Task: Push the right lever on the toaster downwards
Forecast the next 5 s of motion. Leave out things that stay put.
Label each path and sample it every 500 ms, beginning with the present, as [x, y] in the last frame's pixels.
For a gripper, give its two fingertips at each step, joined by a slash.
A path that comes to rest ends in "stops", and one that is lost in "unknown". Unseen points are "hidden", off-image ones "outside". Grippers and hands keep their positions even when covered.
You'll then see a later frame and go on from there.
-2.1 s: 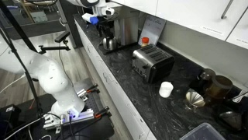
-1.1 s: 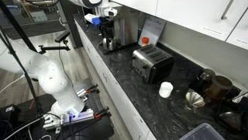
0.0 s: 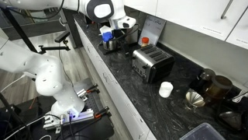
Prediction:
gripper: [128, 56]/[123, 50] [131, 61]/[128, 56] [135, 63]/[134, 62] [139, 65]/[139, 64] [139, 65]/[139, 64] [139, 63]/[139, 63] [140, 63]/[140, 63] [142, 65]/[142, 65] [143, 67]/[143, 67] stops

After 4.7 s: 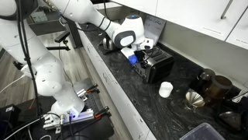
black toaster lever: [145, 68] [145, 69] [144, 71] [144, 73] [144, 74] [144, 75] [143, 75] [143, 75] [143, 75] [144, 73] [144, 70]
gripper: [143, 67]/[143, 67] [143, 68]/[143, 68] [143, 70]/[143, 70] [143, 71]/[143, 71] [143, 72]/[143, 72] [143, 73]/[143, 73] [143, 73]/[143, 73] [143, 73]/[143, 73] [143, 73]/[143, 73] [144, 72]/[144, 72] [147, 64]/[147, 64]

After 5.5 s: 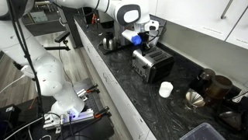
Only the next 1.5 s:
gripper: [144, 56]/[144, 56] [138, 51]/[138, 51] [135, 49]/[132, 47] [135, 49]/[128, 44]

